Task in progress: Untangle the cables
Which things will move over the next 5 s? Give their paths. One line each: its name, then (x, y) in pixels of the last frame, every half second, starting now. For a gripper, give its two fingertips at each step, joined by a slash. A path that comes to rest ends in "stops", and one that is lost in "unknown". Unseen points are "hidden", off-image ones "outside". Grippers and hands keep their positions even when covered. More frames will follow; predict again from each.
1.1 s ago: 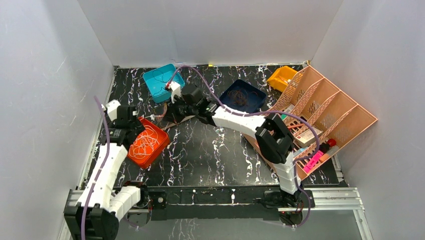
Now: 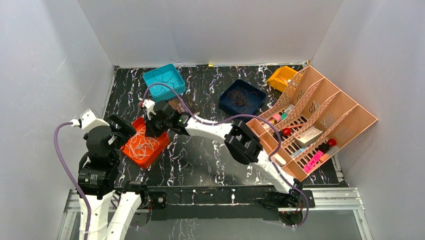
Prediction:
red square tray: (145, 143) (146, 142) (148, 142) (160, 146) (195, 148) (199, 147) (200, 147) stops
tangled white cable: (142, 144) (142, 144) (145, 143) (161, 146) (197, 150) (201, 149) (201, 150) (201, 150) (201, 149) (201, 147) (203, 143)
robot's left gripper: (113, 132)/(128, 121) (113, 133)/(129, 121) (114, 133)/(130, 122) (119, 135)/(135, 124) (134, 132)/(149, 124) (148, 130)/(162, 125) (149, 130)/(163, 125) (149, 131)/(163, 125) (146, 129)/(161, 123) stops
robot's right gripper: (146, 135)/(146, 134) (148, 136)/(152, 132) (155, 137)/(161, 133) (177, 139)/(183, 134) (212, 138)/(219, 134) (202, 137)/(207, 133) (200, 146)/(202, 145) (204, 143)/(208, 141) (203, 162)/(206, 157) (200, 182)/(203, 177) (195, 171)/(199, 166)

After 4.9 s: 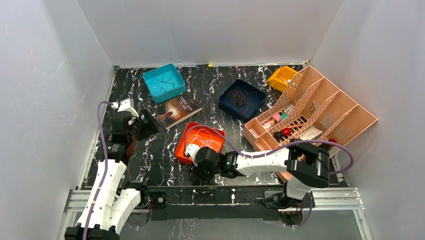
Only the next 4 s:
red square tray: (201, 146) (202, 136) (204, 122) (202, 111) stops
tangled white cable: (203, 145) (204, 135) (205, 121) (203, 111) stops
teal square tray: (164, 83) (164, 83) (163, 81) (159, 77) stops
thin black cable: (165, 84) (165, 84) (163, 82) (159, 79) stops
dark brown book: (177, 110) (177, 110) (175, 107) (170, 102) stops
robot's left gripper: (143, 129)/(159, 123) (143, 130)/(158, 123) (143, 130)/(158, 123) (143, 130)/(158, 123) (143, 129)/(162, 122) (140, 124)/(159, 118) (137, 124)/(157, 117) (136, 124)/(156, 117) unknown
robot's right gripper: (197, 178)/(200, 173) (198, 164)/(202, 159) (208, 142)/(213, 138) (211, 126)/(216, 123) (211, 125)/(219, 120) (232, 124)/(247, 118) (250, 123)/(269, 122) (257, 126)/(277, 127) unknown

